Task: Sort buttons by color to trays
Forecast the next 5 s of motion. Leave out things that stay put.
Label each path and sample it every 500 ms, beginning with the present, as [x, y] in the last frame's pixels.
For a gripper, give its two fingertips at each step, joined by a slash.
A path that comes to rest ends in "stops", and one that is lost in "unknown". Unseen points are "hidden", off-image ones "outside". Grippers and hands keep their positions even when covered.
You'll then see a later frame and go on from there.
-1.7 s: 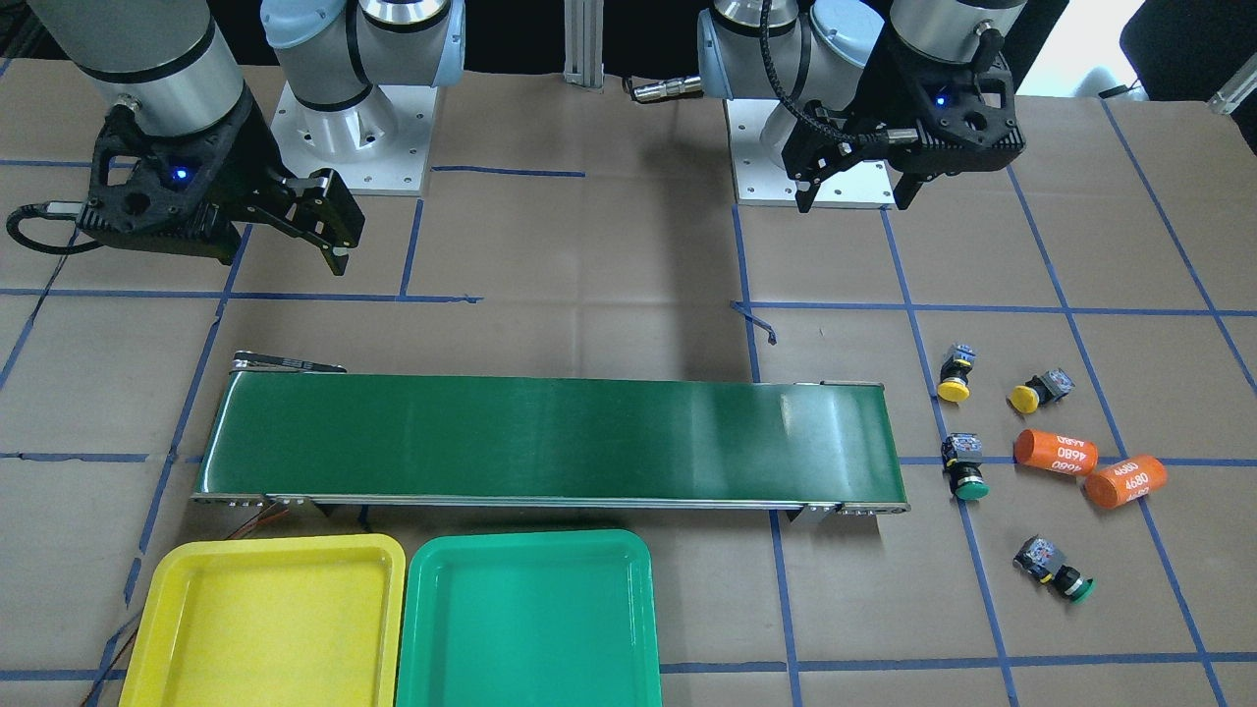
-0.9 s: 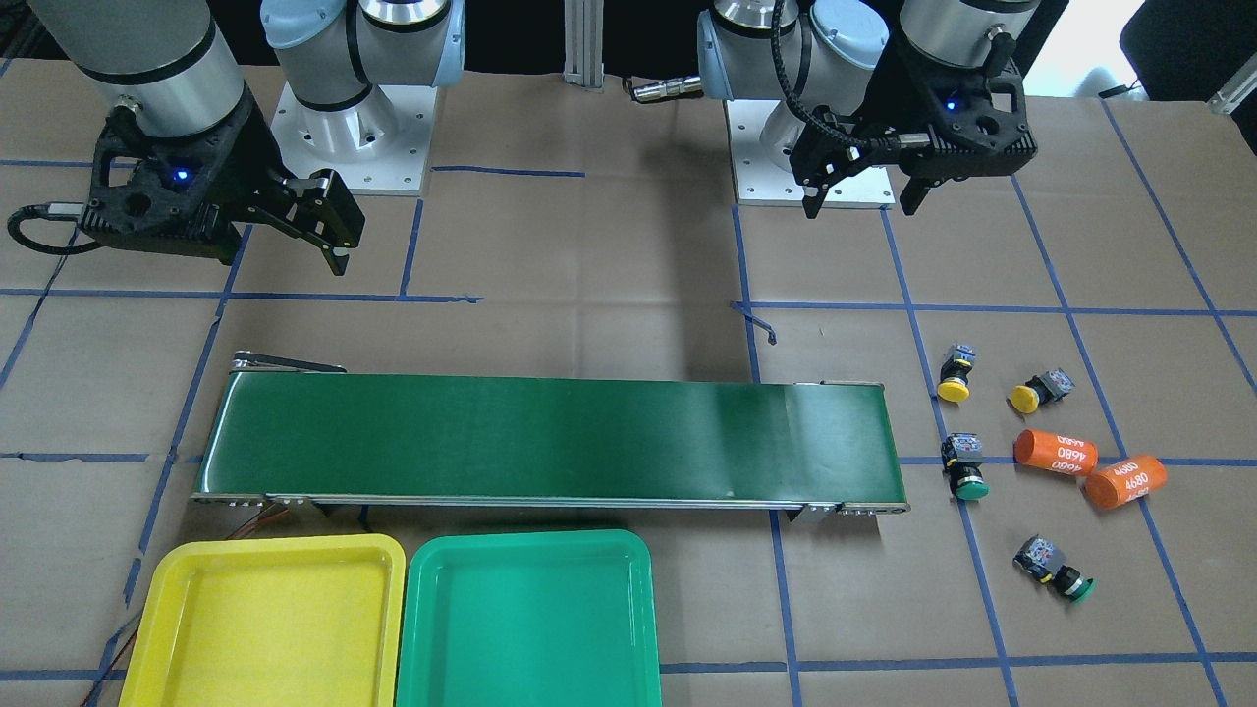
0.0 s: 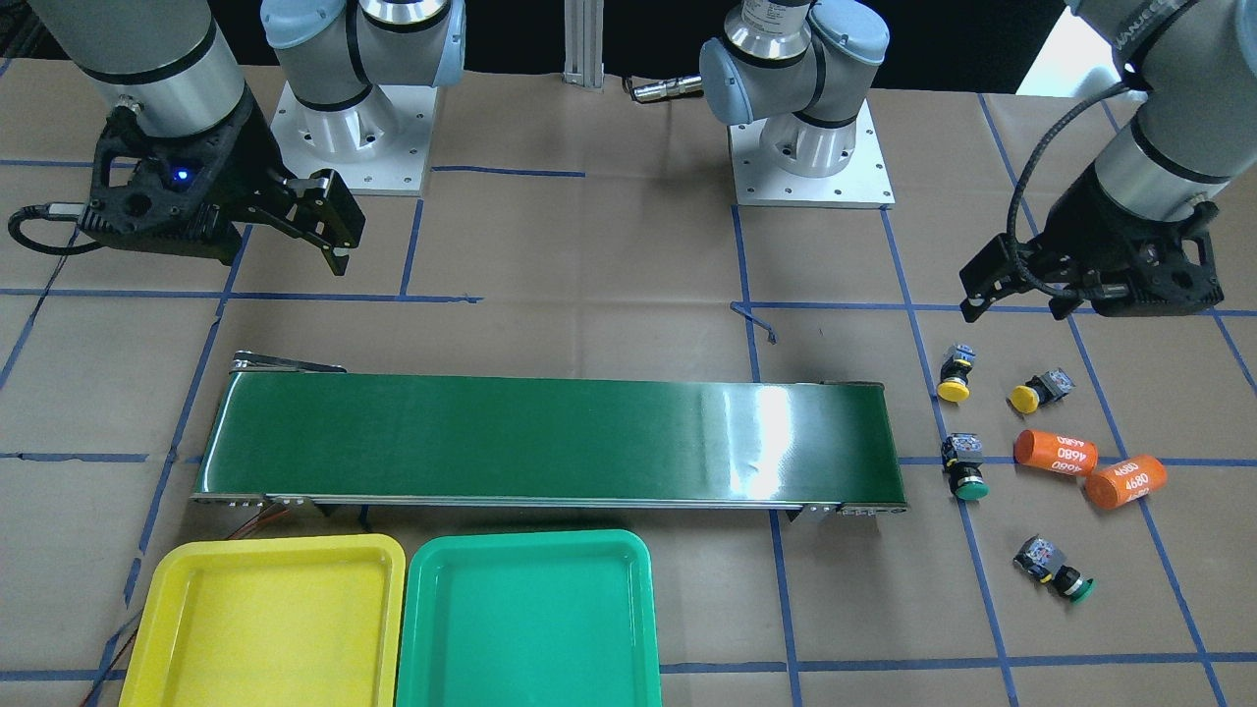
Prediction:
green push button: [964, 465] [964, 465] [964, 465] [963, 463] [960, 453] [956, 444] [943, 435] [888, 428] [848, 430] [812, 434] [775, 438]
robot's left gripper: [1044, 315]/[964, 316] [1039, 401]/[969, 402] [992, 437]/[930, 437] [983, 454]/[922, 455] [974, 462]/[946, 463] [975, 458]/[946, 457] [962, 438]/[932, 419] [899, 441]/[885, 411] [840, 438]/[837, 407] [821, 439]/[819, 408] [834, 451]/[827, 389]

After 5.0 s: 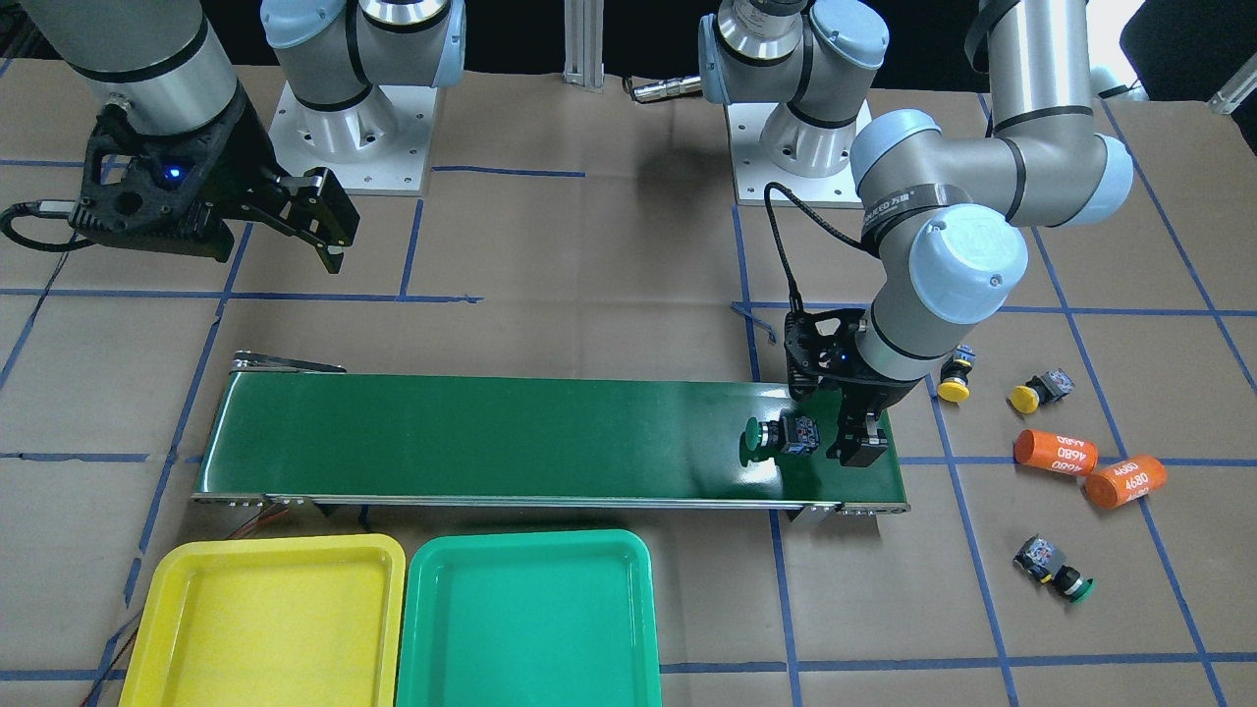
green push button: [778, 438] [742, 437] [704, 435] [664, 434] [625, 432] [584, 431] [543, 430] [501, 430] [457, 428] [416, 427] [374, 427]
yellow push button: [956, 373] [956, 373] [956, 373] [956, 373] [956, 373] [959, 375] [961, 378] [915, 386] [820, 401] [784, 414] [763, 426]
robot's left gripper: [831, 452]/[825, 389] [925, 430]/[896, 366] [1004, 401]/[952, 353] [990, 382]/[935, 348] [986, 376]/[936, 351] [967, 367]/[946, 357] [1002, 373]/[980, 359] [917, 395]/[900, 373] [827, 411]/[821, 387] [810, 437]/[805, 413] [832, 451]/[818, 396]
robot's right gripper: [331, 263]/[228, 251] [331, 263]/[229, 252] [331, 262]/[227, 253] [332, 253]/[225, 264] [336, 245]/[235, 282] [339, 248]/[260, 308] [365, 295]/[311, 362] [417, 335]/[374, 403] [430, 375]/[389, 443] [431, 384]/[397, 450] [389, 400]/[364, 460]

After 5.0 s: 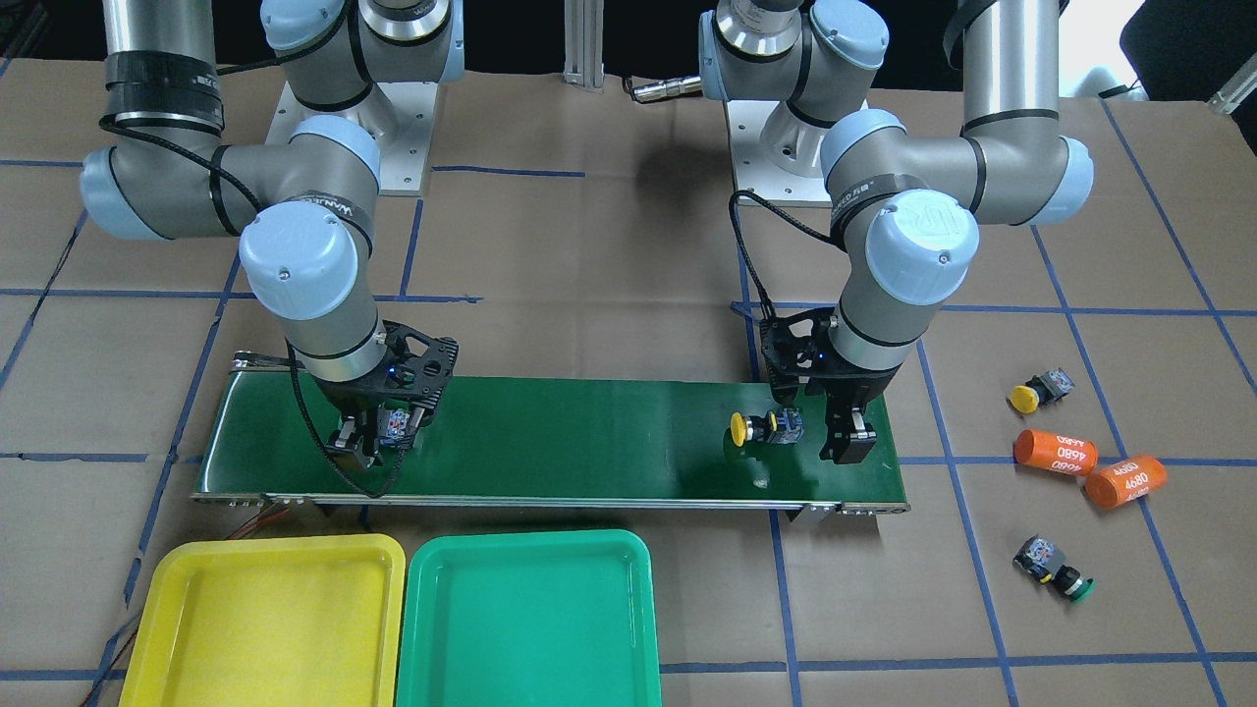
green push button: [377, 426] [331, 444] [285, 463] [354, 523] [429, 586] [489, 636] stops
yellow push button: [766, 426] [724, 426] [682, 426] [642, 425] [603, 425] [563, 424] [521, 423] [480, 423] [437, 422] [392, 422] [325, 440]
yellow push button: [1041, 391] [1041, 391] [1041, 391] [1041, 391] [1041, 391] [1039, 392] [1029, 397] [1019, 402] [962, 408] [850, 415] [803, 421]
robot's left gripper: [828, 451]/[815, 397] [963, 453]/[922, 385] [1065, 448]/[1005, 392] [1099, 431]/[1043, 384] [1070, 423]/[1024, 374] [1058, 409]/[1019, 365] [1056, 400]/[1035, 378] [1063, 406]/[1041, 382] [974, 440]/[959, 411] [861, 443]/[854, 412] [811, 440]/[807, 410]
robot's right gripper: [394, 399]/[368, 459] [332, 428]/[320, 457] [293, 452]/[274, 483] [404, 563]/[385, 599] [479, 604]/[464, 640] [488, 561]/[457, 641] [421, 473]/[397, 561] [378, 391]/[359, 468] [393, 390]/[375, 463] [402, 394]/[386, 464] [373, 427]/[364, 466]

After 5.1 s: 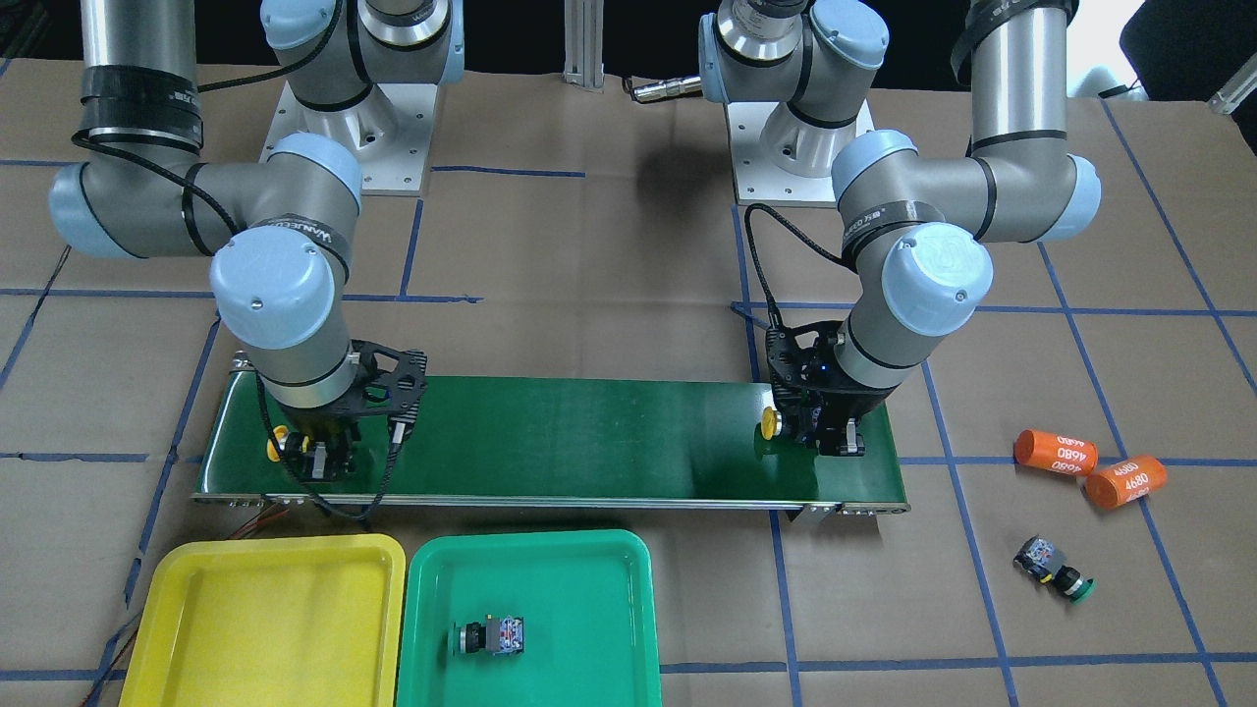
yellow push button: [304, 446] [243, 466] [182, 486] [228, 533] [279, 582] [320, 621] stops
yellow push button: [795, 422] [762, 425] [728, 428] [688, 427] [647, 427] [607, 426] [569, 425] [530, 424] [486, 423] [442, 423] [398, 422]
orange cylinder: [1055, 452] [1055, 452] [1055, 452] [1055, 452] [1055, 452] [1055, 452] [1057, 456] [1047, 458] [970, 444] [893, 431] [819, 418]
robot's left gripper: [811, 442]/[806, 411] [855, 454]/[839, 395] [1008, 437]/[964, 375] [1056, 430]/[1013, 371] [1056, 449]/[1031, 387] [1061, 475]/[1047, 415] [1056, 483]/[1045, 432] [1059, 476]/[1051, 443] [1030, 446]/[1022, 410] [920, 440]/[911, 403] [818, 436]/[813, 400]
robot's right gripper: [350, 436]/[343, 465] [277, 436]/[268, 463] [236, 476]/[224, 506] [299, 594]/[291, 627] [345, 601]/[338, 638] [343, 544]/[322, 638] [361, 435]/[341, 524] [385, 404]/[363, 486] [415, 385]/[397, 458] [422, 381]/[405, 451] [404, 400]/[390, 469]

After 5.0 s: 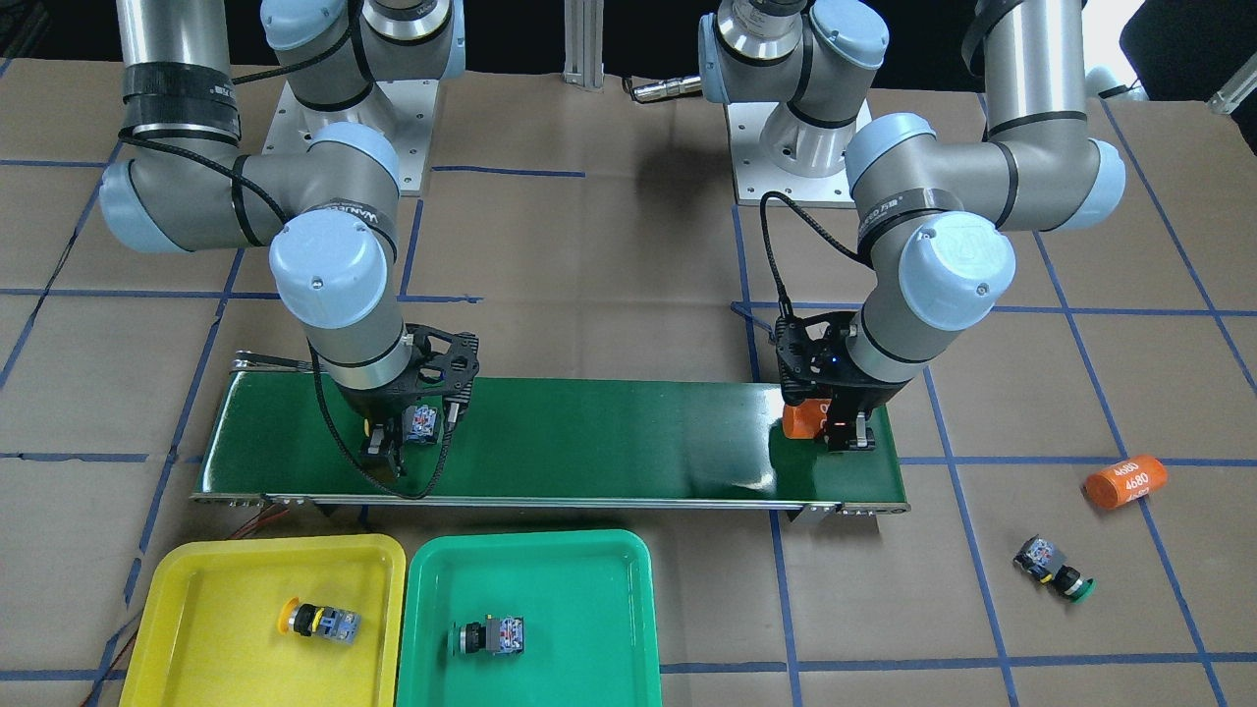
yellow push button: [401, 422] [361, 426] [317, 450] [266, 525] [214, 600] [219, 643] [272, 659] [299, 668] stops
orange cylinder: [821, 418] [798, 417] [772, 416] [736, 415] [701, 415] [661, 414] [617, 413] [577, 412] [540, 412] [500, 411] [458, 410]
orange cylinder: [1125, 481] [1125, 481] [1125, 481] [1125, 481] [1125, 481] [1125, 481] [1125, 481] [1128, 482] [1134, 483] [1075, 475] [975, 459]
robot's left gripper: [821, 437]/[816, 400] [809, 435]/[804, 395] [867, 450]/[849, 380] [1015, 450]/[974, 384] [1116, 458]/[1060, 398] [1165, 490]/[1110, 429] [1161, 510]/[1110, 450] [1142, 507]/[1105, 464] [1142, 502]/[1116, 471] [1116, 494]/[1091, 458] [977, 480]/[963, 441]
robot's right gripper: [408, 399]/[393, 468] [331, 426]/[320, 468] [303, 422]/[293, 453] [275, 442]/[261, 475] [234, 577]/[214, 616] [242, 640]/[222, 680] [260, 638]/outside [234, 561]/[173, 662] [254, 381]/[167, 465] [307, 298]/[200, 330] [352, 264]/[256, 271]

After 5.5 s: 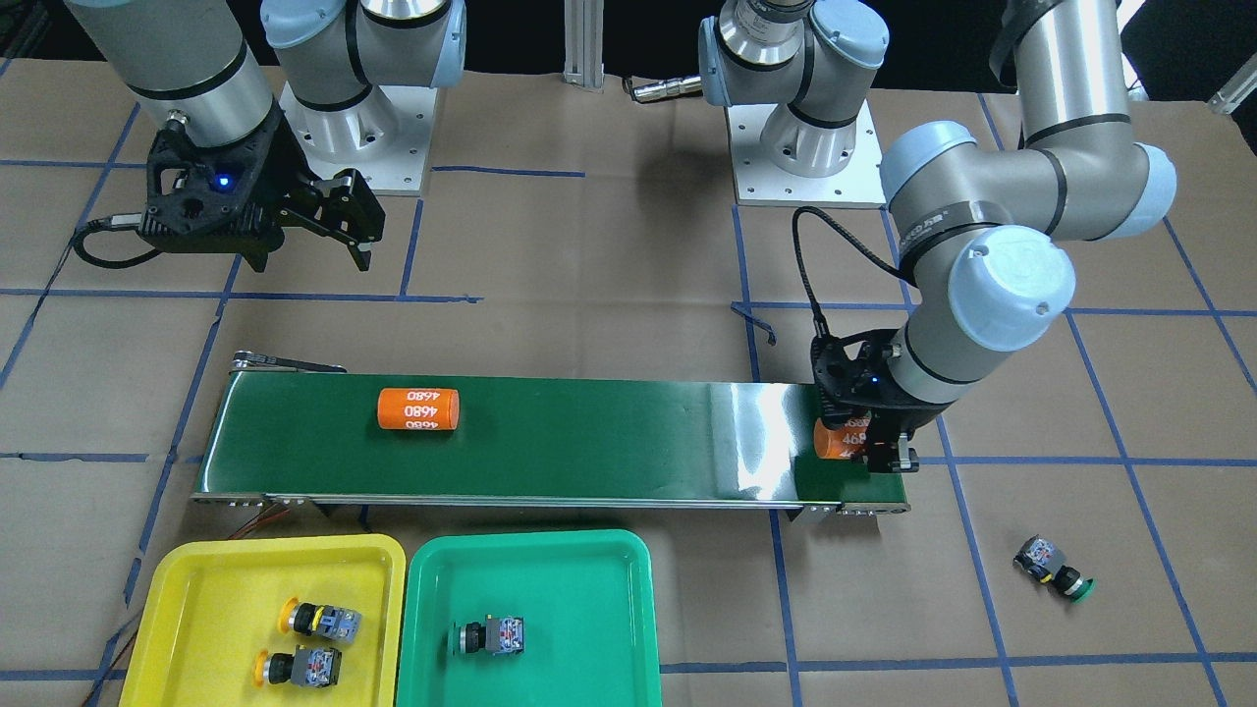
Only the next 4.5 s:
orange cylinder: [418, 409] [385, 407] [348, 406] [302, 405] [253, 403] [197, 410] [137, 422] stops
orange cylinder: [850, 436] [828, 429] [799, 424] [756, 421] [710, 420] [665, 420] [625, 419] [584, 418] [542, 418] [503, 416]
green push button: [1055, 568] [1055, 568] [1055, 568] [1055, 568] [1055, 568] [1055, 568] [1055, 568] [1058, 566] [1049, 539] [1027, 489]
robot's left gripper: [859, 457]/[851, 418] [817, 442]/[810, 405] [835, 461]/[820, 393] [971, 485]/[937, 413] [1047, 532]/[1032, 457] [1061, 581]/[1068, 512] [1046, 595]/[1056, 534] [1035, 588]/[1044, 540] [1038, 562]/[1041, 532] [990, 498]/[989, 465]
robot's right gripper: [361, 262]/[265, 262] [361, 264]/[265, 263] [356, 269]/[259, 266] [345, 279]/[245, 275] stops

